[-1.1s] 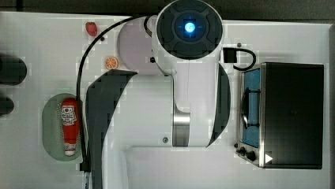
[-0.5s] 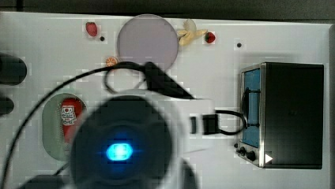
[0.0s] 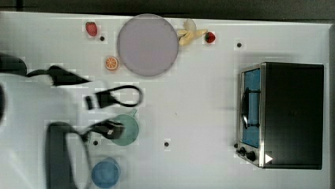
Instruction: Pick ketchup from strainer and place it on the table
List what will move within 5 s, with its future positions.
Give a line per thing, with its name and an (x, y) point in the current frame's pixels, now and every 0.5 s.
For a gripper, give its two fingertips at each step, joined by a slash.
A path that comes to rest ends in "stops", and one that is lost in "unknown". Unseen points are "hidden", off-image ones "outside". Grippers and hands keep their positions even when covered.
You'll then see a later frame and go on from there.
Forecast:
red ketchup bottle: hidden hidden (71, 125) (71, 125) (71, 125) (71, 125) (70, 123) (65, 119) (66, 106) (113, 86) (137, 95)
gripper: (115, 126)/(82, 111) (70, 130)/(38, 125) (58, 128)/(27, 127) (75, 131)/(49, 130) (78, 134)/(54, 133) (80, 127)/(61, 126) (76, 125)/(60, 124) (67, 125)/(50, 122) (65, 111)/(45, 108) (133, 86)/(113, 81) (207, 88)/(189, 81)

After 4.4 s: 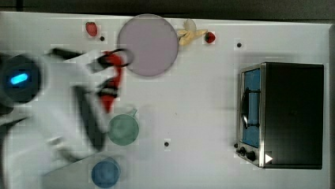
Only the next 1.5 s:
red ketchup bottle: (108, 85) (133, 93) (157, 101) (181, 110)
gripper: (115, 90)/(96, 86) (198, 86)/(180, 79) (210, 106)/(194, 99) (193, 110)/(179, 105)

